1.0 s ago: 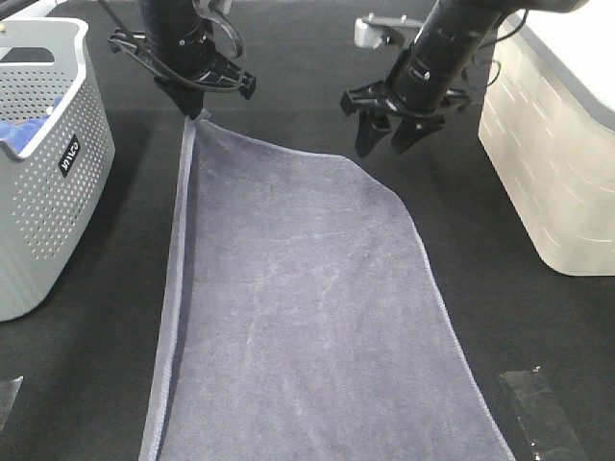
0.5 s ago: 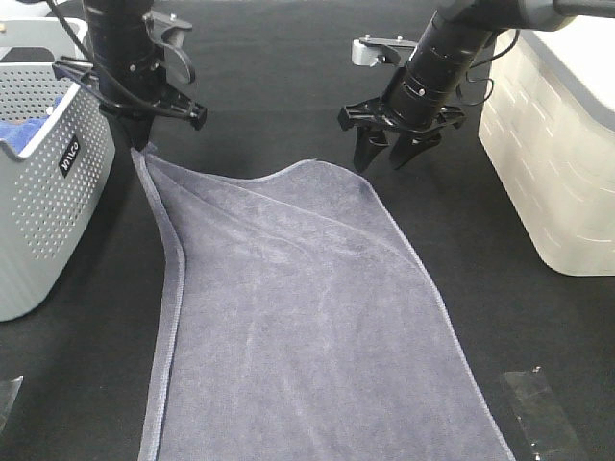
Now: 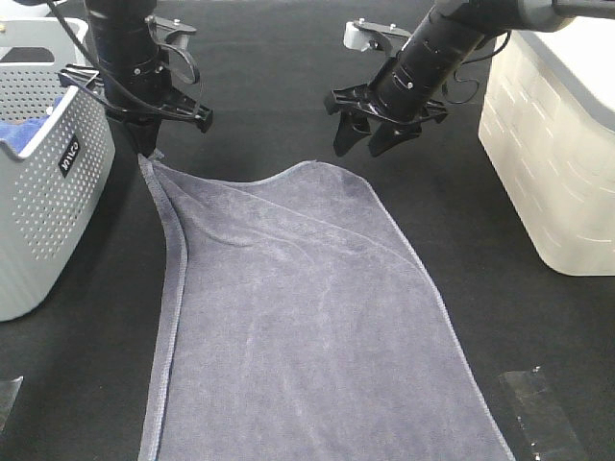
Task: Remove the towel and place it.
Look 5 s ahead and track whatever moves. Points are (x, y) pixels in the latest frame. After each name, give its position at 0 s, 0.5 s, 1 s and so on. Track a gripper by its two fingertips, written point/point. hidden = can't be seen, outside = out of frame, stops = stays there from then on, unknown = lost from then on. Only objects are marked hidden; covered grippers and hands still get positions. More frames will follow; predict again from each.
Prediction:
grey-purple towel: (304, 324) (304, 328) (304, 329) (304, 329) (304, 330) (303, 326) (308, 314) (317, 297) (326, 280) (332, 272) (333, 278)
left gripper: (143, 157)/(150, 157) (122, 183)/(129, 183) (120, 182)/(126, 182) (118, 180)/(125, 180) (118, 180)/(125, 180) (118, 180)/(125, 180) (139, 156)/(145, 158) (178, 112)/(182, 116) (218, 68)/(219, 75) (243, 57)/(243, 66) (249, 81)/(248, 90)
right gripper: (339, 155)/(374, 155) (339, 155)/(374, 155) (332, 162)/(369, 162) (325, 170)/(365, 170) (329, 180)/(355, 179) (343, 177)/(355, 176) (355, 144)/(360, 145) (362, 96)/(366, 100) (369, 48)/(371, 55) (378, 38)/(379, 47) (380, 63)/(381, 72)

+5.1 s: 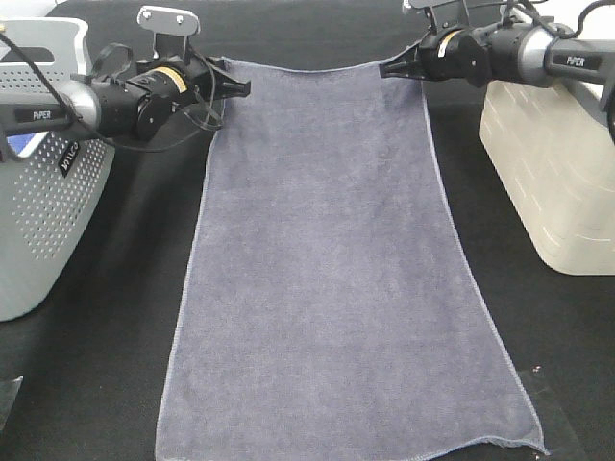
grey-purple towel: (332, 279) (332, 288) (332, 291) stops
left gripper: (250, 85)/(249, 93) (248, 104)/(247, 113) (244, 101)/(247, 114) (240, 95)/(248, 114) (250, 27)/(259, 48) outside outside outside outside outside outside
right gripper: (380, 67)/(381, 76) (375, 96)/(376, 105) (376, 98)/(384, 110) (378, 99)/(393, 113) (386, 38)/(404, 56) outside outside outside outside outside outside

